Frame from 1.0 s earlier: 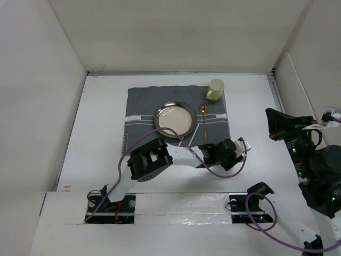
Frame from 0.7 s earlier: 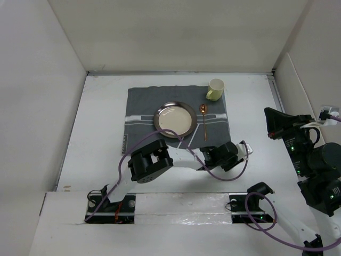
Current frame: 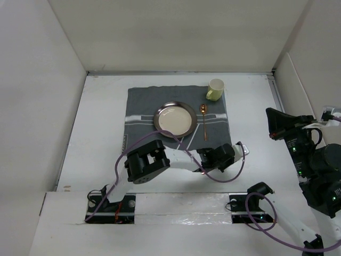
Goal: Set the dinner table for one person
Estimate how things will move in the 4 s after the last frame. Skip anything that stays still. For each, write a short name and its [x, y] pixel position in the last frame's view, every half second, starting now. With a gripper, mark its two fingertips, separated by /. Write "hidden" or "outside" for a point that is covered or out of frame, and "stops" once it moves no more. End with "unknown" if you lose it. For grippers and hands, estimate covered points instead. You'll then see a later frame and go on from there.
copper fork: [219, 165] [190, 142] [152, 113] [147, 121] [144, 124] stops
robot's left gripper: [228, 162]/[229, 163] [206, 129]/[207, 130] [147, 105]/[149, 105] [147, 116]/[149, 116] [143, 120]/[145, 120] [143, 117]/[145, 116] [144, 117]/[145, 117] [140, 118]/[148, 117] [120, 90]/[132, 87]
robot's right gripper: [267, 106]/[267, 106] [266, 108]/[266, 108] [218, 130]/[221, 129] [216, 131]/[220, 130] [216, 131]/[220, 130] [216, 131]/[219, 131] [216, 131]/[220, 130] [219, 128]/[223, 128] [225, 119]/[226, 118]

